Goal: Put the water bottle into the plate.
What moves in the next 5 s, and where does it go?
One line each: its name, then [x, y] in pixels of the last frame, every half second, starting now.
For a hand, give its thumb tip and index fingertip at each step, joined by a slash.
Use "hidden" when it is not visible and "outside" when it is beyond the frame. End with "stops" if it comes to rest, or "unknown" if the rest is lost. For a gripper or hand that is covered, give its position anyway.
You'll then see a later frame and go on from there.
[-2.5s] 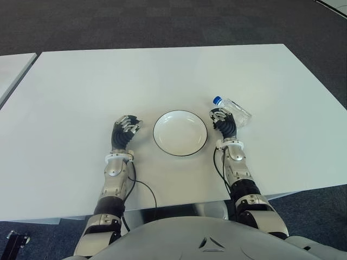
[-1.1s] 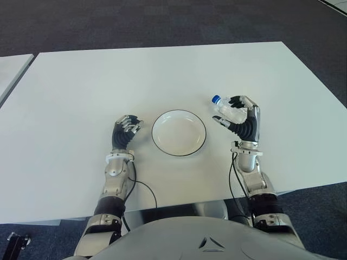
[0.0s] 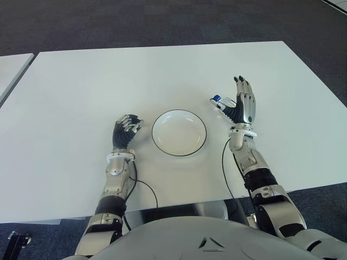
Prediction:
right robot hand: [210, 100]/[235, 77] [205, 104]/[224, 89] [205, 106]/[223, 91] [207, 108]/[224, 93] [207, 110]/[225, 95] [211, 111]/[231, 98] [214, 110]/[234, 100] [217, 109]/[235, 99] [218, 107]/[236, 98] [217, 103]/[236, 95] [211, 99]/[233, 89]

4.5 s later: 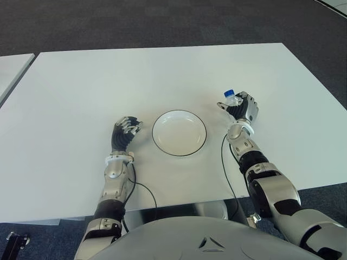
clear water bottle with blue cap: [234, 110] [230, 105] [220, 94] [196, 99] [182, 115] [175, 132] [174, 138] [176, 139] stops
right robot hand: [217, 103]/[236, 95] [212, 99]/[233, 89] [199, 91]/[224, 73] [177, 104]/[198, 75] [166, 126]/[176, 93] [162, 146]/[161, 114] [163, 153]/[158, 123] [165, 156]/[158, 127] [166, 158]/[158, 130] [163, 157]/[154, 127] [160, 156]/[150, 123]

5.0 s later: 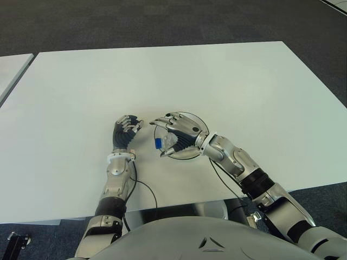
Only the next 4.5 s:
right robot hand: [160, 156]/[150, 123] [160, 155]/[150, 122] [159, 151]/[151, 117] [164, 143]/[159, 106] [183, 128]/[192, 94] [202, 113]/[227, 82] [209, 117]/[230, 97] [209, 122]/[224, 106] [206, 121]/[217, 109] [204, 122]/[214, 111]

